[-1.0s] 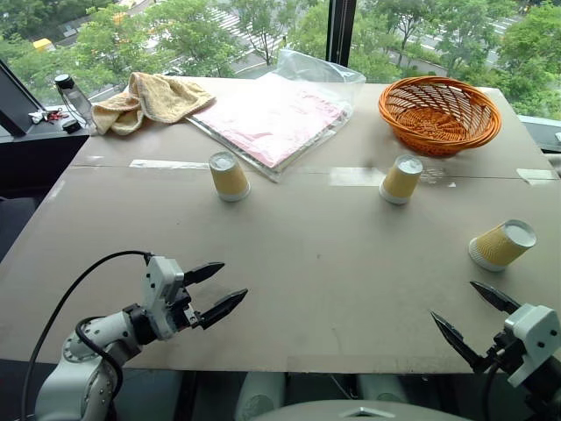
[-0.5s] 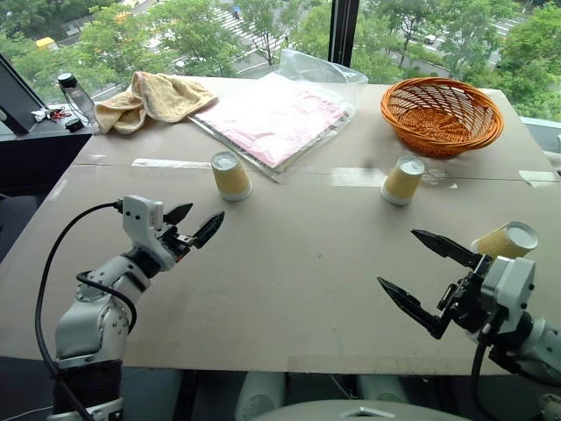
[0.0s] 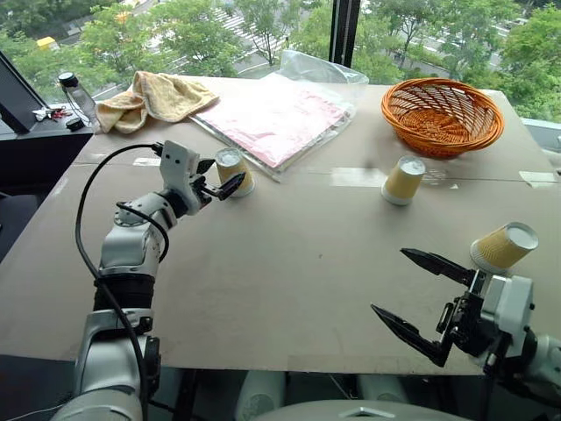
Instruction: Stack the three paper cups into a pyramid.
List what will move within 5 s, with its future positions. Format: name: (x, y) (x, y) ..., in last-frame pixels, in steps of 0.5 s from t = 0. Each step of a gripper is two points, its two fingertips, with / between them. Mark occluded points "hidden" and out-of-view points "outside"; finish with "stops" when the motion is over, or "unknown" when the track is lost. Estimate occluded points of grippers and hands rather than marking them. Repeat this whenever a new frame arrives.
yellow paper cup: (235, 173) (239, 172) (290, 224) (309, 228) (309, 228) (308, 228) (302, 229) stops
yellow paper cup: (502, 246) (502, 246) (502, 246) (502, 246) (502, 246) (496, 243) (466, 229) (350, 240) (340, 236) stops
left gripper: (216, 160)/(245, 172) (225, 155)/(249, 164) (282, 202)/(299, 221) (299, 201)/(314, 227) (286, 201)/(298, 235) (301, 242)/(303, 292) (285, 234)/(293, 276) (251, 246)/(258, 284) (243, 248)/(252, 289) (240, 237)/(252, 277) (238, 226)/(252, 265)
right gripper: (370, 304)/(400, 250) (373, 302)/(408, 251) (380, 308)/(417, 263) (397, 292)/(440, 253) (459, 230)/(515, 218) (486, 227)/(520, 229) (455, 221)/(493, 217) (340, 239)/(363, 218) (330, 246)/(356, 214) (356, 211)/(382, 189) (382, 176)/(408, 164)

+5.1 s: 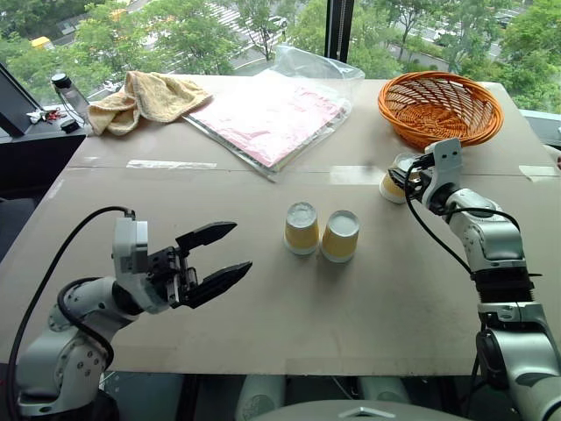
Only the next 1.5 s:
yellow paper cup: (401, 180) (375, 150) (324, 199) (323, 206)
left gripper: (238, 224)/(252, 262) (216, 228)/(234, 262) (194, 246)/(203, 282) (192, 243)/(200, 281)
right gripper: (387, 169)/(414, 159) (361, 145)/(392, 122) (307, 202)/(332, 167) (307, 215)/(328, 172)

